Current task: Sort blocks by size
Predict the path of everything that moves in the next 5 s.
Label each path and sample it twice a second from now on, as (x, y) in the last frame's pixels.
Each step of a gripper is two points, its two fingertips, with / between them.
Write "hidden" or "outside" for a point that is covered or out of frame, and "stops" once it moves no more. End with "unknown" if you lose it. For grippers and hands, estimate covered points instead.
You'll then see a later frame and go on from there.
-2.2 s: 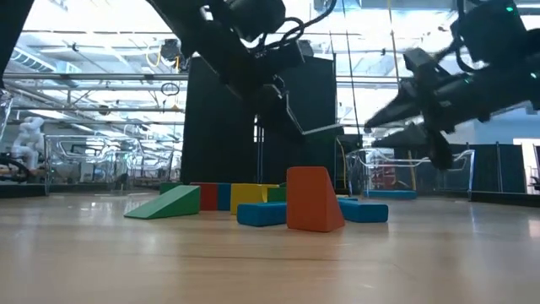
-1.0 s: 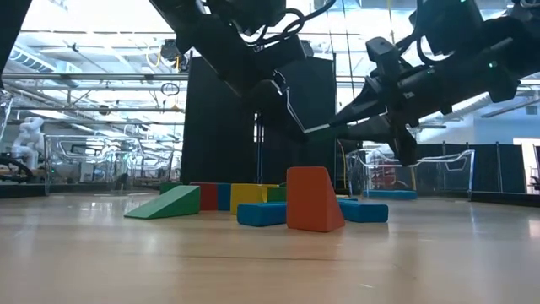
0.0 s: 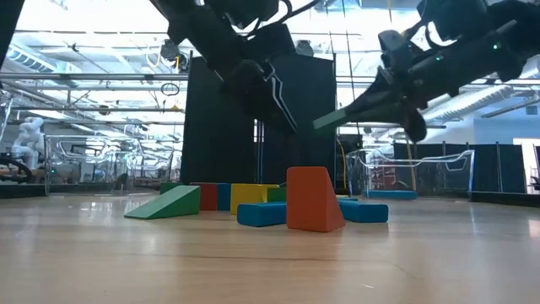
green flat block: (334, 121) (367, 114) (391, 132) (403, 148) (416, 163) (426, 177) (424, 180) (424, 180) (424, 185) (424, 193) (424, 193)
robot's left gripper: (296, 121)/(294, 123) (277, 143)/(277, 146) (273, 149)/(273, 150) (277, 146)/(277, 147) (280, 143)/(281, 144) stops
robot's right gripper: (347, 113)/(350, 118) (376, 105)/(379, 108) (399, 127)/(403, 129) (406, 129)/(410, 130) (408, 151)/(412, 150) (426, 167)/(430, 166) (405, 163)/(416, 162) (416, 148)/(425, 146) (420, 166)/(425, 165) (397, 152)/(401, 153) (388, 132)/(392, 133)

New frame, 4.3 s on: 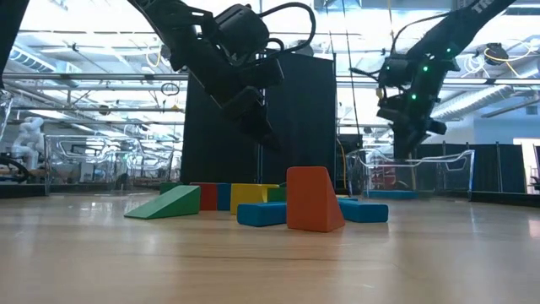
robot's left gripper: (281, 141)/(283, 142) (281, 142)/(283, 143) (281, 152)/(282, 153) (284, 162)/(285, 164) (294, 160)/(294, 161) (299, 181)/(299, 185) (301, 195)/(301, 198) (299, 199)/(299, 200) (297, 193)/(297, 194) (302, 172)/(302, 173) (302, 153)/(302, 153)
robot's right gripper: (397, 157)/(401, 158) (393, 142)/(397, 143) (383, 116)/(386, 119) (376, 109)/(379, 112) (365, 110)/(367, 115) (359, 105)/(361, 109) (359, 101)/(361, 106) (359, 101)/(361, 105) (361, 103)/(363, 107) (362, 131)/(365, 135) (358, 128)/(366, 138)

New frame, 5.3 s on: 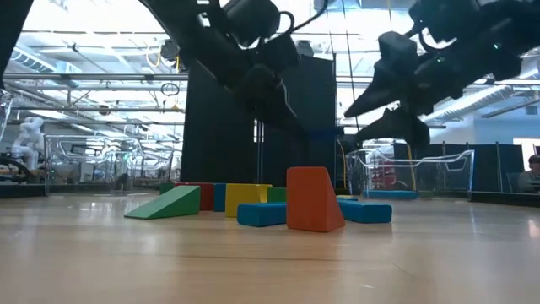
dark blue flat block: (322, 135) (326, 129) (329, 123) (331, 123) (334, 125) (370, 193) (383, 203) stops
robot's left gripper: (309, 126)/(309, 126) (313, 120)/(313, 120) (316, 117)/(316, 117) (315, 117)/(315, 117) (314, 119)/(314, 119) (310, 124)/(310, 124) (315, 133)/(313, 135) (320, 160)/(319, 162) (327, 175)/(324, 176) (332, 187)/(329, 189) (314, 196)/(310, 197)
robot's right gripper: (346, 115)/(354, 136) (343, 108)/(349, 132) (330, 112)/(336, 134) (325, 118)/(328, 127) (327, 122)/(330, 130) (341, 139)/(343, 143) (359, 156)/(362, 161) (368, 130)/(370, 137) (372, 126)/(375, 133) (373, 127)/(376, 134) (377, 130)/(380, 136)

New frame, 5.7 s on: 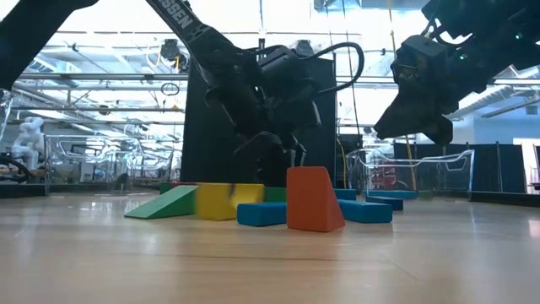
light blue flat block: (333, 196) (334, 196) (335, 156) (333, 127) (332, 109) (333, 107) (342, 111) (361, 124) (380, 137) (386, 157) (384, 182)
yellow arch block: (229, 202) (213, 203) stops
robot's left gripper: (307, 201)/(302, 204) (308, 200)/(307, 201) (316, 152)/(316, 151) (312, 113)/(312, 112) (316, 109)/(316, 107) (316, 109)/(316, 106) (290, 89)/(288, 85) (249, 109)/(247, 105) (242, 121)/(240, 117) (243, 119)/(242, 116) (236, 127)/(235, 124)
robot's right gripper: (376, 130)/(379, 136) (388, 147)/(388, 149) (360, 102)/(360, 106) (353, 81)/(351, 94) (340, 101)/(341, 108) (341, 104)/(341, 107) (356, 101)/(357, 103) (379, 103)/(381, 103) (392, 129)/(394, 128) (391, 158)/(393, 158) (380, 166)/(385, 167)

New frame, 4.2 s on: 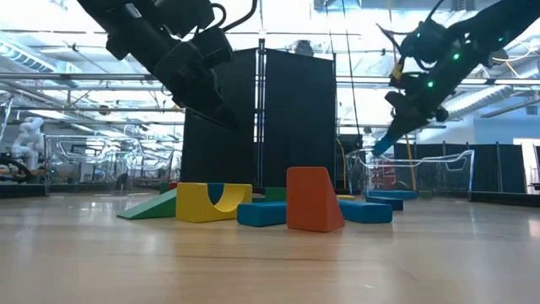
light blue flat block: (387, 142) (385, 167) (383, 192) stops
dark green thick block: (174, 193) (174, 193) (174, 193) (174, 193) (170, 192) (152, 192) stops
robot's left gripper: (242, 120)/(241, 116) (243, 120)/(242, 116) (234, 129)/(233, 126) (208, 156)/(208, 156) (203, 168)/(203, 167) (202, 185)/(204, 188) (200, 183)/(204, 188) (191, 179)/(198, 186) (190, 189)/(198, 193) (194, 192)/(199, 194) (202, 189)/(204, 190)
robot's right gripper: (388, 137)/(391, 137) (383, 164)/(385, 164) (378, 161)/(386, 163) (376, 110)/(383, 114) (377, 98)/(382, 105) (377, 96)/(381, 102) (377, 96)/(381, 102) (379, 99)/(383, 105) (379, 99)/(384, 105) (379, 99)/(384, 105) (368, 119)/(373, 127)

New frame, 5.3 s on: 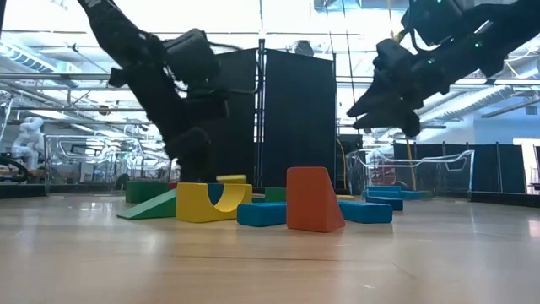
yellow flat block: (225, 182) (251, 151) (262, 137) (259, 134) (260, 128) (263, 123) (267, 119) (269, 117) (292, 116) (337, 119) (387, 131)
robot's left gripper: (218, 174)/(219, 176) (248, 144)/(248, 146) (260, 128)/(260, 131) (257, 121)/(257, 126) (258, 116)/(257, 121) (259, 113)/(259, 118) (266, 106)/(266, 111) (265, 104)/(266, 110) (255, 111)/(259, 120) (251, 137)/(251, 143) (249, 143)/(250, 149)
robot's right gripper: (348, 115)/(353, 126) (325, 123)/(329, 136) (303, 116)/(307, 131) (276, 115)/(281, 130) (278, 117)/(284, 131) (279, 118)/(285, 131) (276, 108)/(280, 120) (277, 109)/(279, 115) (289, 107)/(291, 112) (347, 103)/(349, 106) (389, 125)/(393, 126)

